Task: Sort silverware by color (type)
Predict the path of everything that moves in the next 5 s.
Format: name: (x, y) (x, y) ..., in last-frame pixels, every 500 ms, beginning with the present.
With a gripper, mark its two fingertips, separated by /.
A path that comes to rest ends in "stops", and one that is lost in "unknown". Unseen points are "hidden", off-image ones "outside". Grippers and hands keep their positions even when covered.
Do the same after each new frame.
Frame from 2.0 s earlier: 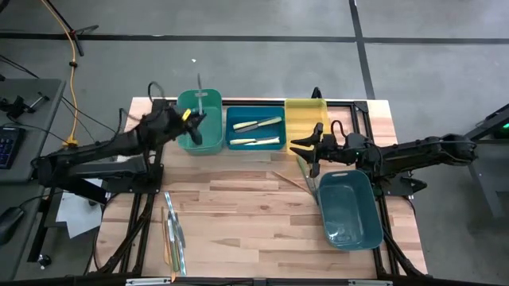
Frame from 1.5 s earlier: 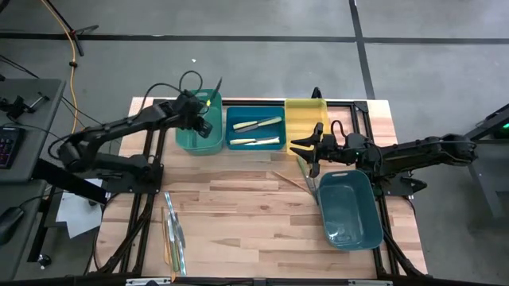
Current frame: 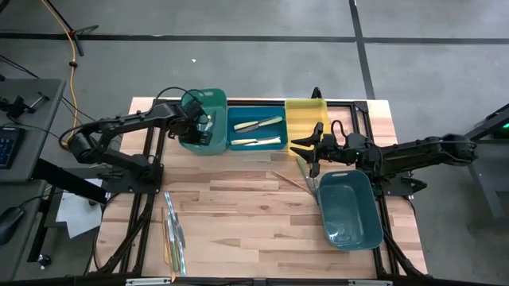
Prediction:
robot's left gripper: (196, 144)/(200, 145) (199, 139)/(202, 139) (212, 109)/(213, 110) (209, 138)/(209, 138) stops

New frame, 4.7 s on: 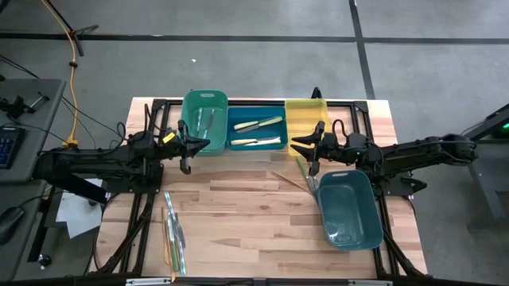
silver table knife: (175, 219) (175, 219) (175, 219) (175, 219) (175, 219) (175, 219) (175, 219) (176, 219) (181, 219) (190, 218) (221, 199)
robot's left gripper: (210, 142)/(210, 142) (208, 149)/(208, 151) (221, 179)/(215, 193) (197, 200)/(189, 212) (174, 204)/(166, 214) (174, 201)/(166, 211) (172, 199)/(164, 209) (171, 202)/(166, 209) (170, 204)/(169, 205) (175, 209)/(174, 210) (220, 196)/(220, 197)

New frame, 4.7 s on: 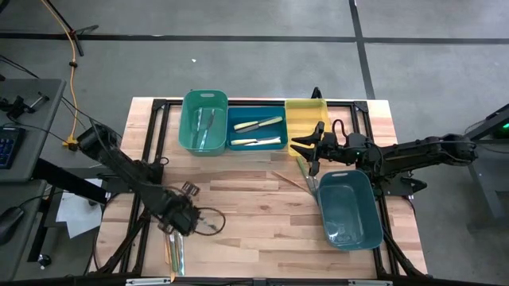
silver table knife: (196, 218) (238, 186) (231, 149) (226, 146) (224, 145) (221, 133) (215, 113) (212, 115) (209, 124) (208, 128) (208, 128)
robot's left gripper: (188, 206)/(187, 208) (244, 187)/(244, 189) (241, 154)/(241, 155) (233, 152)/(234, 153) (232, 153)/(232, 154) (227, 136)/(227, 137) (209, 121)/(210, 122) (200, 140)/(201, 141) (198, 143)/(199, 145) (196, 131)/(200, 134) (206, 115)/(209, 119)
robot's right gripper: (291, 145)/(291, 139) (291, 145)/(291, 139) (291, 145)/(292, 139) (280, 149)/(281, 144) stops

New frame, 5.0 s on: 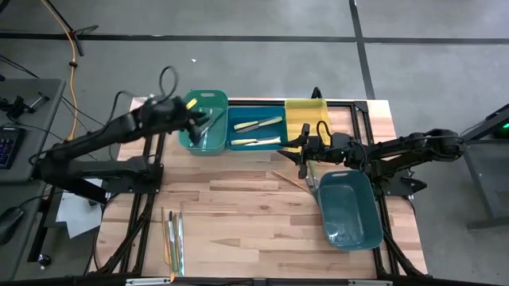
silver table knife: (181, 244) (181, 244) (181, 244) (181, 244) (181, 244) (181, 244) (181, 244) (181, 244) (183, 243) (193, 235) (213, 219)
robot's left gripper: (206, 115)/(209, 119) (211, 143)/(212, 148) (211, 143)/(212, 148) (211, 147)/(212, 152) (213, 189)/(211, 195) (200, 236)/(195, 241) (187, 243)/(182, 247) (184, 242)/(179, 245) (186, 240)/(181, 243) (191, 235)/(190, 235) (213, 216)/(213, 216)

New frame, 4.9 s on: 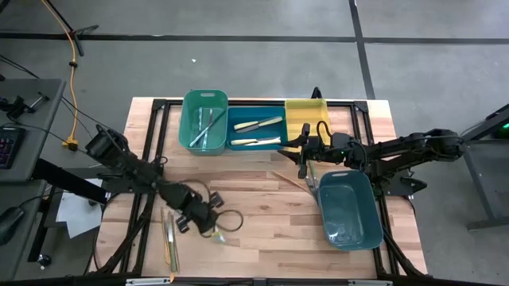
silver table knife: (209, 222) (231, 209) (229, 182) (227, 155) (223, 147) (219, 143) (216, 133) (212, 118) (208, 115) (206, 122) (209, 125)
robot's left gripper: (208, 218)/(208, 218) (229, 206)/(229, 206) (229, 180)/(229, 180) (226, 152)/(226, 153) (223, 147)/(223, 148) (222, 149)/(222, 149) (221, 136)/(221, 136) (212, 97)/(213, 97) (208, 116)/(208, 116) (203, 122)/(204, 122) (202, 121)/(205, 124)

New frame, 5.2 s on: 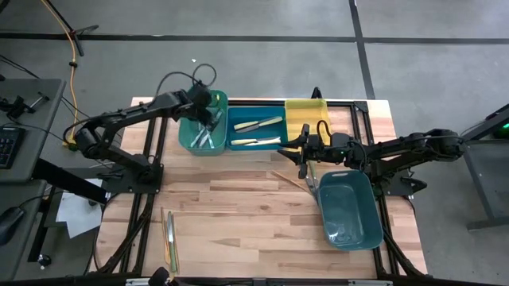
robot's left gripper: (204, 114)/(207, 117) (222, 110)/(224, 114) (220, 152)/(220, 158) stops
robot's right gripper: (278, 150)/(278, 145) (277, 151)/(278, 145) (278, 150)/(278, 145) (278, 150)/(278, 144) (275, 152)/(276, 146) (274, 152)/(275, 146) (263, 167)/(264, 162) (282, 188)/(283, 183) (284, 185)/(288, 175) (287, 186)/(290, 180) (287, 182)/(287, 182)

